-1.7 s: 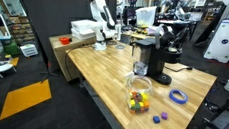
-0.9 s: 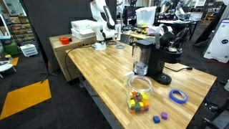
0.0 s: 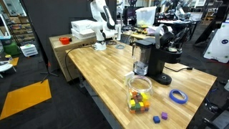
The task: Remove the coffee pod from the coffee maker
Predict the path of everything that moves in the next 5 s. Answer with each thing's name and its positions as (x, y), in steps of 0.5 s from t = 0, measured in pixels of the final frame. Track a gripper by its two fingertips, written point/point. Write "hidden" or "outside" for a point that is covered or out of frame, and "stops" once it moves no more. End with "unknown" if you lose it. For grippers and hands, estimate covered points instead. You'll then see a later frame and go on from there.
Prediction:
black two-finger gripper: outside outside outside (207, 18)/(203, 17) (207, 19)/(202, 18) (206, 20)/(201, 18) (204, 23)/(199, 21) (201, 27)/(195, 24) (198, 31)/(191, 28) (194, 36)/(188, 32) (190, 41)/(184, 36)

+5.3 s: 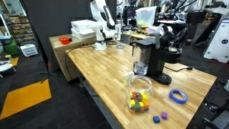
white coffee pod with green lid: (172, 52) (172, 52) (172, 52) (172, 52) (172, 52) (172, 52) (172, 52) (172, 52) (172, 51) (172, 50) (173, 45)
black two-finger gripper: (188, 45)/(181, 39) (180, 49)/(175, 43) (176, 49)/(173, 44) (175, 50)/(172, 46) (175, 52)/(171, 48) (175, 53)/(170, 49) (175, 53)/(170, 50) (173, 52)/(171, 50) (173, 51)/(171, 49) (172, 49)/(171, 48) (173, 44)/(172, 42)

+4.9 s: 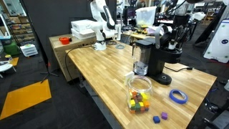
white coffee pod with green lid: (172, 46) (175, 40) (175, 43) (175, 47) (172, 53) (168, 59) (167, 62) (167, 63) (166, 69) (166, 74) (164, 79)
black two-finger gripper: (172, 45)/(171, 43) (176, 39)/(174, 38) (176, 43)/(174, 41) (177, 47)/(174, 44) (175, 52)/(172, 50) (171, 59)/(168, 57) (169, 61)/(167, 59) (169, 63)/(167, 61) (168, 69)/(166, 66) (168, 74)/(166, 71) (166, 79)/(164, 76)

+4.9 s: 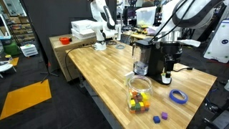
white coffee pod with green lid: (166, 78) (161, 82) (157, 86) (155, 90) (158, 90) (160, 90) (160, 90) (160, 91) (158, 93) stops
black two-finger gripper: (168, 78)/(166, 75) (162, 82)/(161, 79) (156, 86)/(157, 83) (155, 90)/(156, 87) (157, 90)/(159, 87) (159, 90)/(162, 87) (159, 90)/(162, 87) (159, 91)/(162, 88) (156, 93)/(160, 90) (155, 92)/(160, 87) (161, 85)/(167, 80)

